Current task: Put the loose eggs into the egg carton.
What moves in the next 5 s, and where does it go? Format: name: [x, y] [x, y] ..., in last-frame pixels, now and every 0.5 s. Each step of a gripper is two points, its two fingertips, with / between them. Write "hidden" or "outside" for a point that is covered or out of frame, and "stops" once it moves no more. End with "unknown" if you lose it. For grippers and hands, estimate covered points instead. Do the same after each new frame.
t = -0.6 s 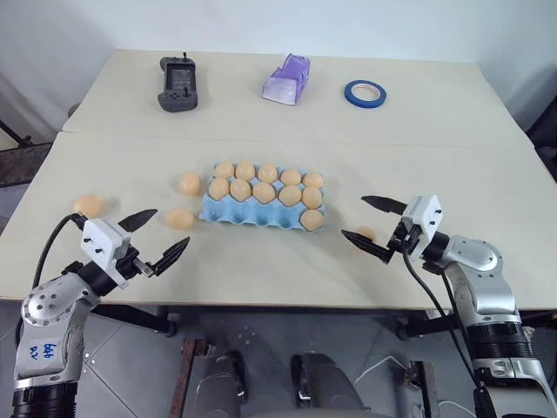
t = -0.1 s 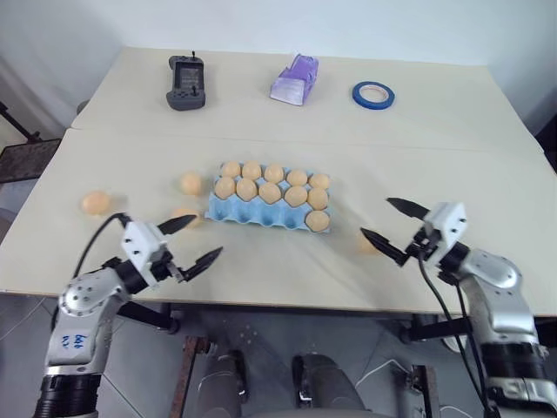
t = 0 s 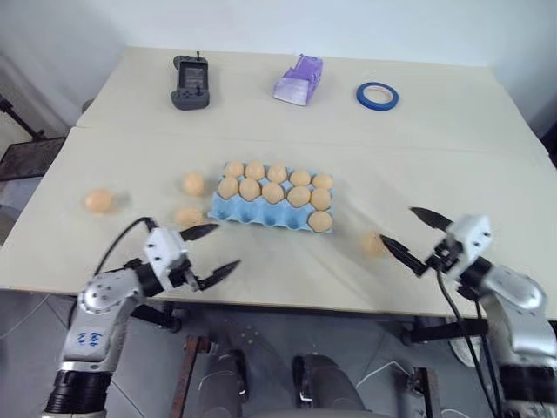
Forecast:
brown egg: [374, 244] [369, 240] [364, 236] [330, 209] [293, 212] [287, 217] [286, 217] [287, 217] [293, 216] [304, 217] [303, 217]
brown egg: [189, 218] [186, 218] [183, 219] [179, 220] [183, 219] [180, 220] [179, 221] [180, 221] [211, 210] [272, 195] [279, 213]
brown egg: [194, 184] [187, 185] [179, 187] [174, 188] [178, 186] [175, 187] [173, 188] [175, 188] [180, 186] [188, 185] [186, 185]
brown egg: [99, 201] [96, 204] [92, 206] [88, 207] [92, 205] [89, 207] [88, 207] [89, 206] [93, 204] [103, 200] [101, 200]
left gripper: [219, 226]/[241, 259] [225, 227]/[246, 262] [231, 229]/[250, 265] [215, 228]/[236, 262] [198, 231]/[223, 261] [159, 233]/[191, 255] [152, 220]/[185, 237] [174, 205]/[202, 219] [213, 197]/[230, 209] [272, 177]/[289, 198] [249, 188]/[271, 216]
right gripper: [409, 208]/[379, 234] [393, 214]/[366, 234] [378, 220]/[353, 234] [339, 199]/[315, 215] [307, 193]/[287, 219] [321, 216]/[309, 253] [322, 226]/[313, 268] [312, 218]/[303, 261] [327, 215]/[312, 255] [351, 215]/[330, 251] [349, 212]/[326, 248]

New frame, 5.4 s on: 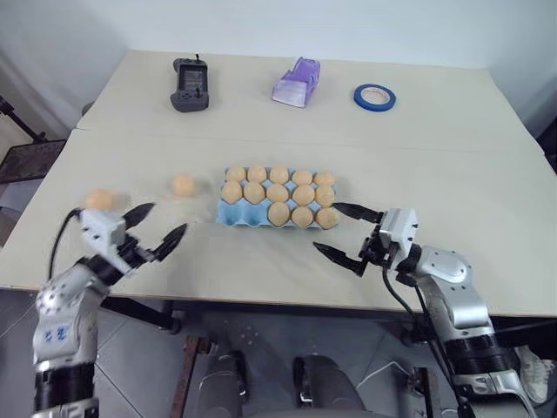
brown egg: [183, 185] [184, 184] [181, 183] [201, 189] [235, 199] [250, 209] [248, 213] [249, 213] stops
brown egg: [100, 200] [101, 200] [98, 202] [97, 202] [97, 202] [97, 202] [95, 203] [96, 202] [96, 201] [99, 201] [178, 188]
left gripper: [155, 203]/[187, 224] [127, 212]/[166, 223] [152, 170]/[188, 180] [188, 169]/[217, 181] [233, 182]/[252, 200] [240, 192]/[258, 218] [158, 203]/[188, 224] [124, 197]/[157, 206] [91, 191]/[126, 189] [85, 193]/[115, 189] [176, 176]/[194, 187]
right gripper: [331, 205]/[312, 242] [319, 216]/[305, 254] [328, 216]/[313, 253] [341, 219]/[323, 254] [348, 219]/[327, 253] [351, 222]/[330, 255] [345, 228]/[326, 263] [334, 221]/[317, 257] [323, 214]/[307, 252] stops

